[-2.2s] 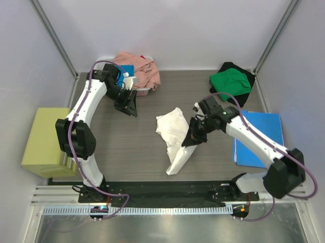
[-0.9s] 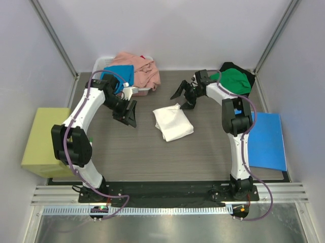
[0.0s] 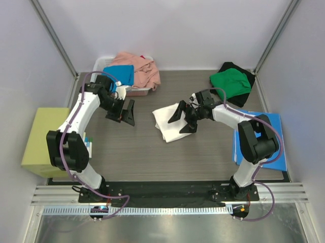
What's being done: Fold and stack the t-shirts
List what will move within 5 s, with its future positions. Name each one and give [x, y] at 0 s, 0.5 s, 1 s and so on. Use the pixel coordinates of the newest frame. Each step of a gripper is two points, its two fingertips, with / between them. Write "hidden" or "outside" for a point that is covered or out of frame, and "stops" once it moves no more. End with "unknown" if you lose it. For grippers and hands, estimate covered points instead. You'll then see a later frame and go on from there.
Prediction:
robot's right gripper: [169, 122]/[180, 131] [169, 125]/[179, 135] [163, 103]/[173, 113] [165, 124]/[175, 135] [155, 110]/[165, 120] [154, 125]/[164, 134] [148, 113]/[158, 123] [148, 116]/[157, 126] [146, 110]/[155, 119] [148, 107]/[156, 117] [159, 98]/[165, 109]

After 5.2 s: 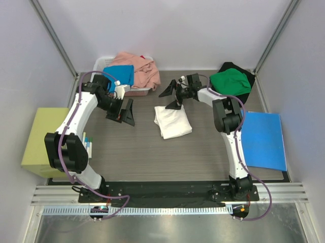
white t-shirt: [173, 121] [174, 120] [172, 121] [164, 123] [156, 124] [153, 124] [154, 119] [165, 98] [206, 64] [222, 62] [230, 69]
robot's right gripper: [159, 98]/[165, 109] [187, 94]/[194, 105] [185, 108]/[191, 119] [167, 116]/[174, 125] [167, 123]/[169, 126] [164, 124]/[165, 125] [166, 121]/[166, 121] [172, 96]/[172, 96] [212, 59]/[212, 59] [232, 71]/[232, 71] [239, 71]/[240, 71]

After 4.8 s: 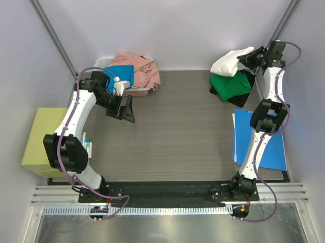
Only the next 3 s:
white t-shirt: [230, 63] [231, 77] stops
robot's left gripper: [123, 119]/[135, 121] [123, 119]/[135, 121] [123, 119]/[135, 121] [123, 119]/[135, 121] [122, 117]/[134, 119] [119, 115]/[133, 118] [115, 112]/[129, 114]
robot's right gripper: [238, 59]/[238, 59] [236, 83]/[238, 89] [237, 56]/[242, 71] [224, 67]/[226, 80] [223, 60]/[227, 73] [222, 63]/[228, 74] [223, 47]/[236, 54]

